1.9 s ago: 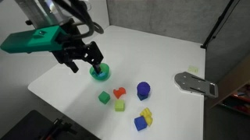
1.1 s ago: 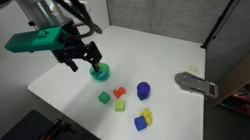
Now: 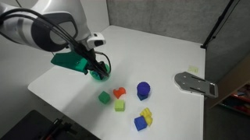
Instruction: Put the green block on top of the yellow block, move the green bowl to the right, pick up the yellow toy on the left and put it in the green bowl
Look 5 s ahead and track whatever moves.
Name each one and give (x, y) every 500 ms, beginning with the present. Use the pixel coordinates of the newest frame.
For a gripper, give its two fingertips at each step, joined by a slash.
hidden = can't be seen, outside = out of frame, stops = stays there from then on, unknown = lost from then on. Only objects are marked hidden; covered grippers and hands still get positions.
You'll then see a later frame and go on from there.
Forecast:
green block: (104, 97) (104, 97) (104, 97) (104, 97) (104, 96) (105, 96) (107, 92) (114, 93) (118, 97) (119, 101) (119, 103)
gripper: (102, 79)/(87, 75) (104, 87)/(92, 81) (106, 94)/(96, 87) (108, 98)/(98, 91) (108, 99)/(100, 94) (108, 98)/(103, 94) (110, 92)/(105, 88) (118, 93)/(113, 88) (124, 99)/(118, 94) (123, 103)/(117, 98) (124, 105)/(116, 99)

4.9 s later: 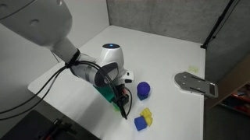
gripper: (123, 105)/(117, 99) (125, 103)/(115, 95) (119, 93)/(109, 87) (110, 79)/(99, 76) (107, 70)/(97, 69) (108, 69)/(97, 67) (109, 71)/(99, 69) (113, 72)/(103, 69) (114, 73)/(105, 70) (113, 73)/(107, 72) (111, 72)/(111, 72)

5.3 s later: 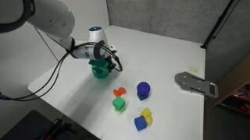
green bowl: (101, 70) (103, 69) (110, 70) (118, 72) (126, 70) (129, 70) (131, 73) (132, 78) (133, 82) stops
dark teal toy: (98, 71) (100, 69) (108, 70) (116, 72) (125, 71) (128, 71) (129, 74) (130, 78) (131, 81) stops
light blue toy: (102, 73) (104, 72) (111, 73) (119, 74) (127, 74) (131, 73) (131, 77) (131, 82) (131, 87) (131, 85) (131, 84)
gripper: (111, 72)/(111, 72) (112, 70)/(112, 70) (118, 67)/(118, 67) (126, 68)/(126, 68) (133, 65)/(133, 65) (135, 63)/(135, 63) (136, 65)/(136, 65) (135, 69)/(135, 69) (135, 70)/(130, 71) (132, 69)/(123, 71) (124, 70)/(115, 70)

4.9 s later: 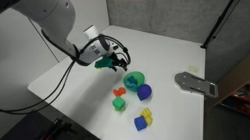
gripper: (127, 70)/(118, 71) (117, 69)/(107, 68) (109, 66)/(100, 64) (104, 65)/(95, 63) (101, 65)/(93, 63) (102, 64)/(93, 63) (102, 64)/(96, 63) (102, 61)/(100, 61) (107, 57)/(106, 57) (109, 60)/(104, 59) (108, 64)/(99, 62)

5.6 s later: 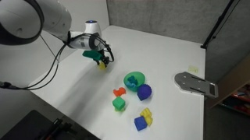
gripper: (106, 67)/(99, 65) (105, 67)/(98, 65) (105, 67)/(97, 64) (105, 67)/(98, 65) (103, 66)/(101, 66) (103, 66)/(101, 65) (107, 65)/(100, 63) (107, 65)/(100, 63) (105, 64)/(103, 64) (104, 64)/(103, 63) (105, 59)/(104, 59)

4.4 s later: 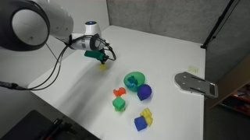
yellow star-shaped toy: (103, 66) (104, 63) (107, 60) (112, 61) (123, 63) (132, 70) (138, 78) stops
gripper: (104, 64)/(103, 63) (105, 60)/(104, 60) (108, 58)/(107, 57) (113, 58)/(112, 58) (123, 60)/(122, 60) (132, 66)/(131, 66) (137, 71)/(133, 70) (133, 69)/(123, 65) (122, 70)/(111, 65) (113, 67)/(100, 63) (101, 58)/(85, 53)

